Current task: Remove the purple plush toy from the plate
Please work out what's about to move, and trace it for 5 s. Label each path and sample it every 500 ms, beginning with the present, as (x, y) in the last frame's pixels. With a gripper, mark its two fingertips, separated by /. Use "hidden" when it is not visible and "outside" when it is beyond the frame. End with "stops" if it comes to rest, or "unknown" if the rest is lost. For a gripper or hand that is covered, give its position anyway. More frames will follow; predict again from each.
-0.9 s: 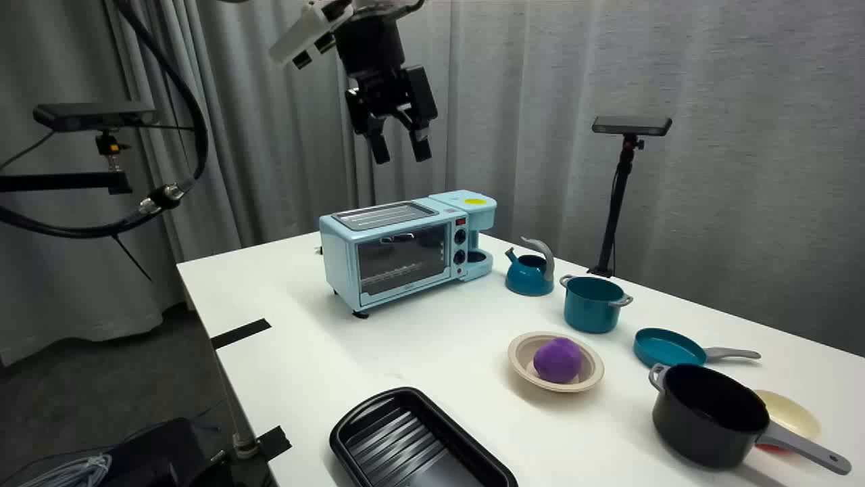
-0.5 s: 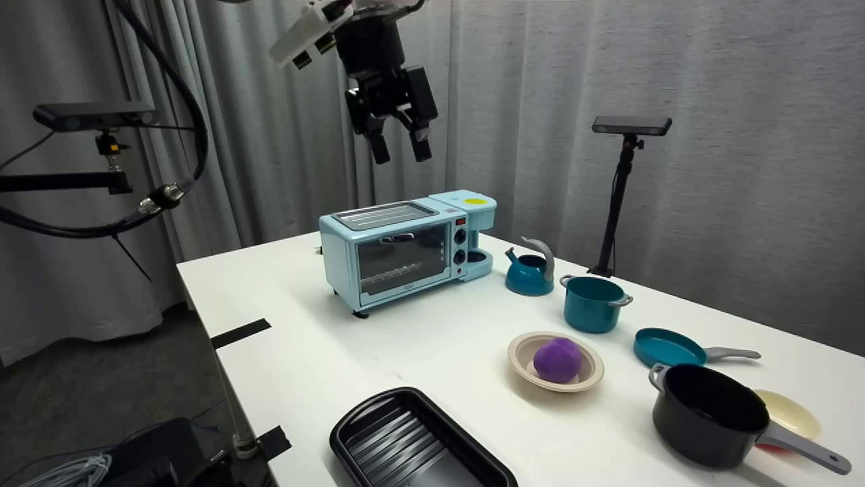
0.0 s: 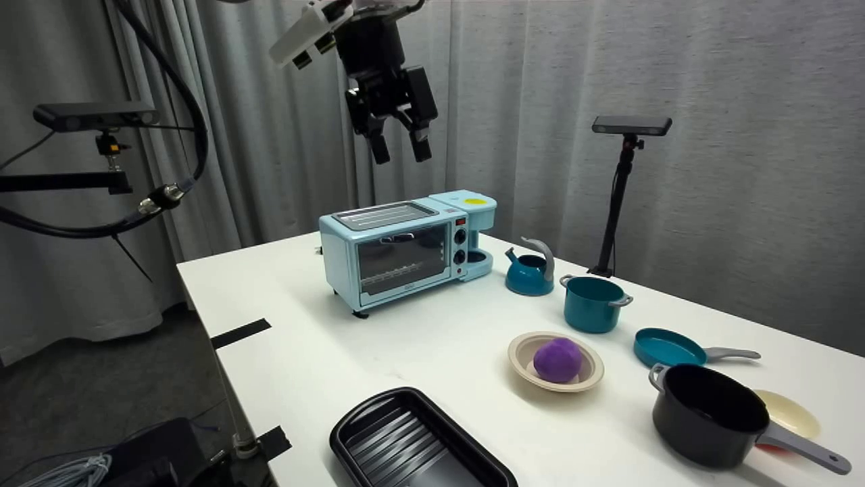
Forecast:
purple plush toy: (558, 361) (558, 361) (558, 361) (558, 361) (558, 361) (558, 361) (558, 361) (556, 354) (552, 344) (565, 282) (526, 273)
black robot gripper: (383, 161)/(424, 158) (383, 161)/(424, 158) (402, 179)/(444, 179) (423, 198)/(466, 201) (471, 242)/(515, 252) (499, 297)/(543, 312) (522, 332)/(567, 349) (534, 345)/(568, 359) (542, 353)/(561, 362) (557, 292)/(575, 299) (519, 283)/(539, 290)

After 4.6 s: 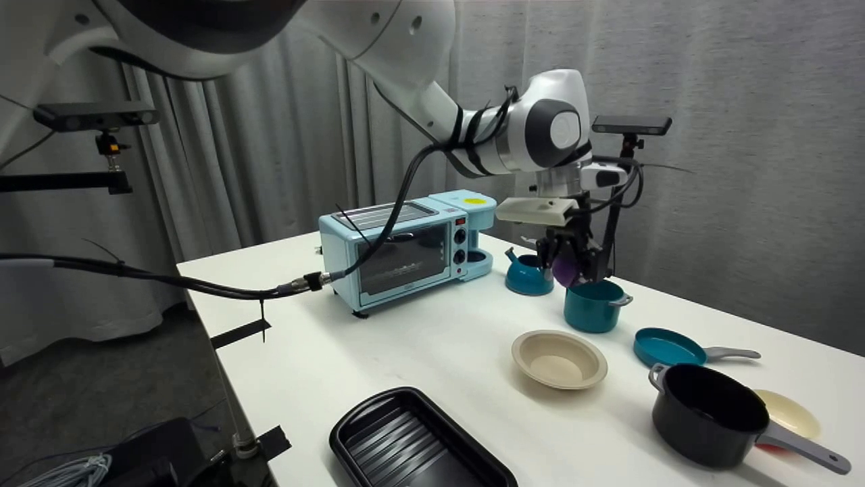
purple plush toy: (568, 268) (516, 274) (464, 281) (416, 289) (414, 319) (414, 341) (416, 348) stops
black robot gripper: (560, 277)/(578, 284) (509, 285)/(529, 291) (459, 292)/(479, 299) (412, 301)/(432, 308) (407, 331)/(425, 340) (404, 333)/(430, 346) (407, 302)/(445, 319) (412, 285)/(451, 301) stops

